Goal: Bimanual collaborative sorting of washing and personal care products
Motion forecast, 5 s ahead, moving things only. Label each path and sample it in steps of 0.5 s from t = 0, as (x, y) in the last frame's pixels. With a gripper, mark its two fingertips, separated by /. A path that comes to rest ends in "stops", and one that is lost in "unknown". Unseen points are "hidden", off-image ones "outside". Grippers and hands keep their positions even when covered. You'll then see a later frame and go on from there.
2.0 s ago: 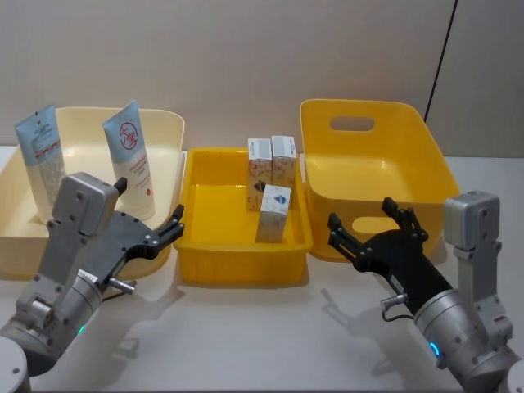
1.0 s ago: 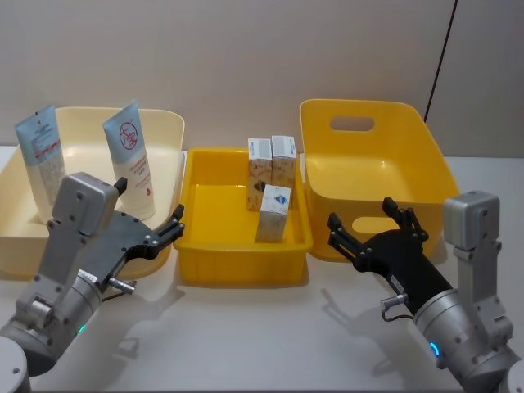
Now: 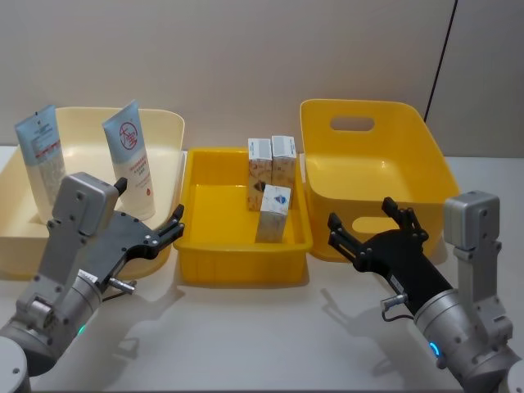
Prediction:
white carton with blue logo: (273, 214) (273, 214) (273, 214) (273, 214) (273, 214) (273, 214) (273, 214) (270, 213) (264, 212) (257, 212) (255, 211)
robot's right gripper: (335, 216)/(388, 200) (327, 217)/(380, 200) (296, 242)/(346, 220) (277, 257)/(329, 237) (262, 241)/(317, 229) (258, 224)/(313, 213) (248, 215)/(302, 204) (237, 211)/(289, 202) (231, 208)/(280, 201) (237, 206)/(270, 201) (239, 206)/(267, 201)

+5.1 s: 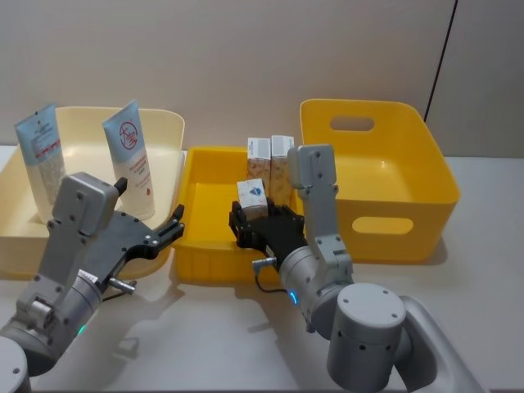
white carton with blue logo: (255, 210) (254, 210) (254, 210) (257, 202) (261, 193) (264, 174) (300, 124) (364, 98) (387, 103) (365, 130) (356, 178)
robot's right gripper: (239, 206)/(266, 201) (240, 205)/(265, 202) (240, 205)/(265, 201) (247, 188)/(272, 183) (255, 166)/(281, 161) (255, 143)/(281, 138) (293, 79)/(322, 75) (372, 56)/(401, 53) (383, 66)/(412, 63) (361, 70)/(388, 66) (345, 73)/(394, 67)

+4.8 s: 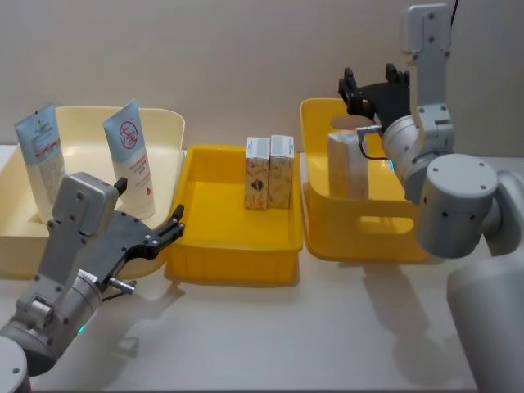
white carton with blue logo: (348, 167) (369, 196) (375, 207) (378, 216) stops
robot's left gripper: (122, 183)/(176, 210) (122, 183)/(176, 210) (122, 183)/(176, 210) (110, 177)/(164, 202) (97, 163)/(149, 183) (85, 154)/(136, 170) (87, 146)/(136, 160) (93, 143)/(140, 156) (101, 145)/(146, 159) (106, 146)/(150, 160) (115, 147)/(146, 157)
robot's right gripper: (351, 72)/(390, 67) (340, 75)/(396, 68) stops

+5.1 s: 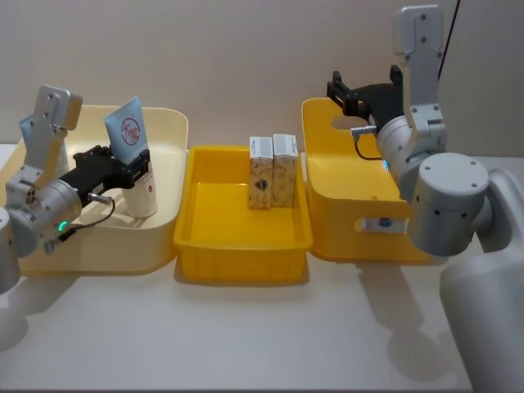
blue and white tube with red round logo: (133, 158) (131, 157) (130, 157) (130, 156) (131, 148) (134, 132) (137, 127) (138, 131) (139, 134) (148, 102) (166, 42)
robot's left gripper: (117, 148)/(144, 156) (123, 150)/(137, 155) (123, 150)/(137, 154) (123, 150)/(137, 154) (122, 140)/(136, 145) (127, 125)/(140, 130) (134, 112)/(147, 117) (136, 127)/(149, 132) (133, 136)/(146, 140) (142, 98)/(156, 103) (163, 26)/(176, 34)
robot's right gripper: (340, 75)/(395, 68) (340, 75)/(395, 68) (340, 75)/(395, 68) (340, 75)/(395, 68) (340, 75)/(395, 68) (340, 75)/(395, 68) (340, 75)/(395, 68) (339, 75)/(395, 68) (340, 75)/(395, 68) (340, 75)/(395, 68) (327, 74)/(382, 65)

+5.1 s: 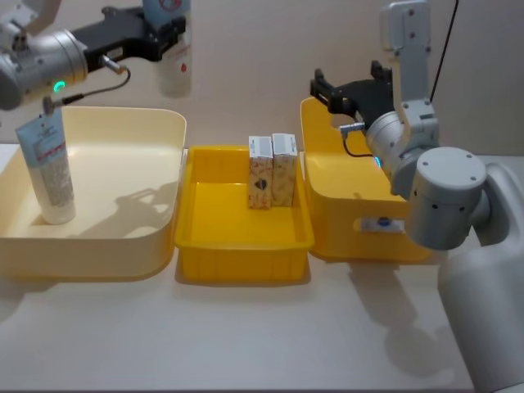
blue and white tube with red round logo: (169, 29) (182, 8) (185, 17) (196, 22) (206, 26) (218, 30) (224, 33) (226, 34) (226, 34) (224, 34) (221, 33)
robot's left gripper: (166, 15)/(179, 23) outside/(192, 0) (182, 2)/(194, 11) (185, 5)/(197, 13) (204, 9)/(215, 17) (216, 13)/(227, 21) (223, 17)/(233, 25) (226, 20)/(236, 28) (227, 20)/(237, 28) (223, 18)/(234, 26) (222, 19)/(233, 26)
robot's right gripper: (321, 73)/(375, 64) (283, 73)/(334, 59) (243, 78)/(290, 58) (213, 86)/(256, 61) (218, 91)/(263, 67) (216, 92)/(263, 72) (196, 91)/(244, 78) (194, 77)/(243, 66) (189, 75)/(239, 60) (190, 74)/(234, 60) (195, 72)/(227, 62)

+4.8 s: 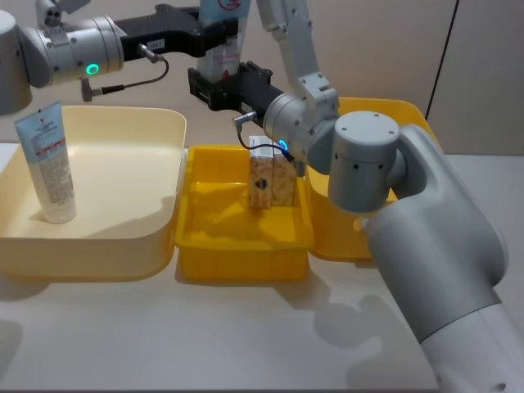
blue and white tube with red round logo: (221, 33) (221, 33) (221, 33) (221, 32) (226, 27) (256, 23) (313, 29) (370, 36) (413, 121) (427, 185) (428, 191)
robot's left gripper: (222, 18)/(233, 26) (222, 19)/(232, 26) (221, 19)/(232, 26) (220, 17)/(234, 28) (212, 12)/(243, 34) stops
robot's right gripper: (194, 73)/(228, 62) (194, 72)/(227, 62) (194, 72)/(227, 61) (195, 72)/(227, 61) (197, 69)/(230, 58) (223, 63)/(256, 51) (282, 76)/(315, 65) (349, 75)/(383, 66) (377, 74)/(428, 62) (387, 74)/(442, 62) (390, 74)/(445, 62)

